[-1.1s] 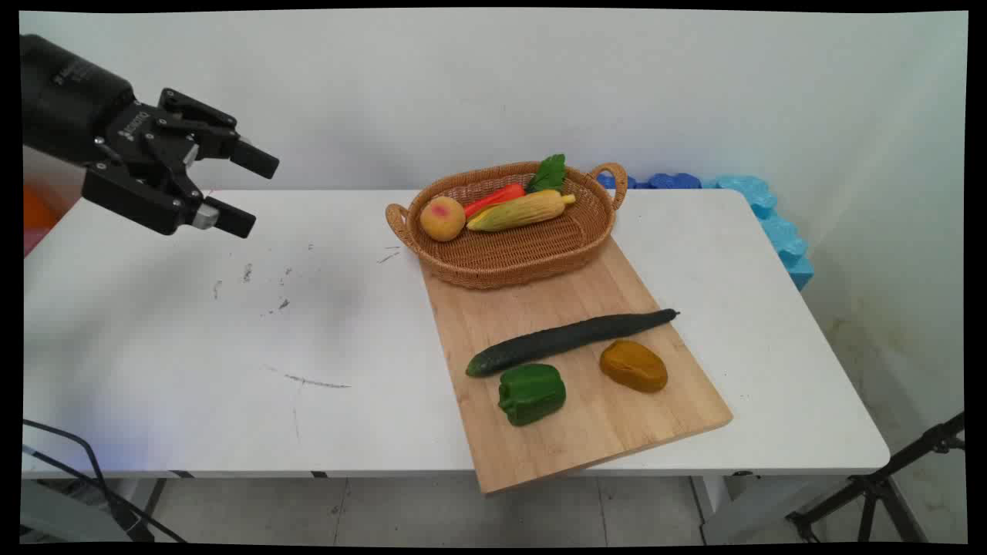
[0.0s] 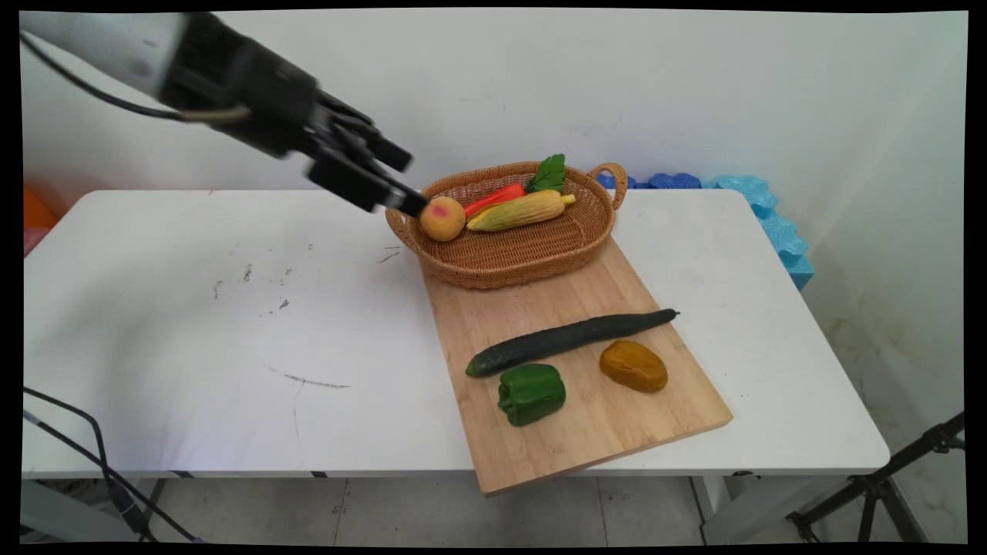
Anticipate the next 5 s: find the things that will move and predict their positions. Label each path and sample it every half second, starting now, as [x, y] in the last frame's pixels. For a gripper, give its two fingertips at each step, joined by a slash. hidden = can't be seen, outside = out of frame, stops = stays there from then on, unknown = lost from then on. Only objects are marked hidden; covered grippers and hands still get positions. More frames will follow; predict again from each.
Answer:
dark green cucumber: [566, 338] [566, 338] [566, 338] [566, 337] [565, 335] [564, 333] [563, 317] [564, 280] [551, 235] [535, 187] [536, 183]
black robot gripper: [423, 207]/[409, 160] [502, 260]/[475, 215] [537, 313]/[516, 284] [552, 332]/[537, 306] [554, 337]/[541, 313] [556, 342]/[545, 321] [556, 330]/[547, 310] [554, 291]/[545, 271] [541, 243]/[532, 224] [525, 191]/[518, 174] [527, 189]/[518, 172]

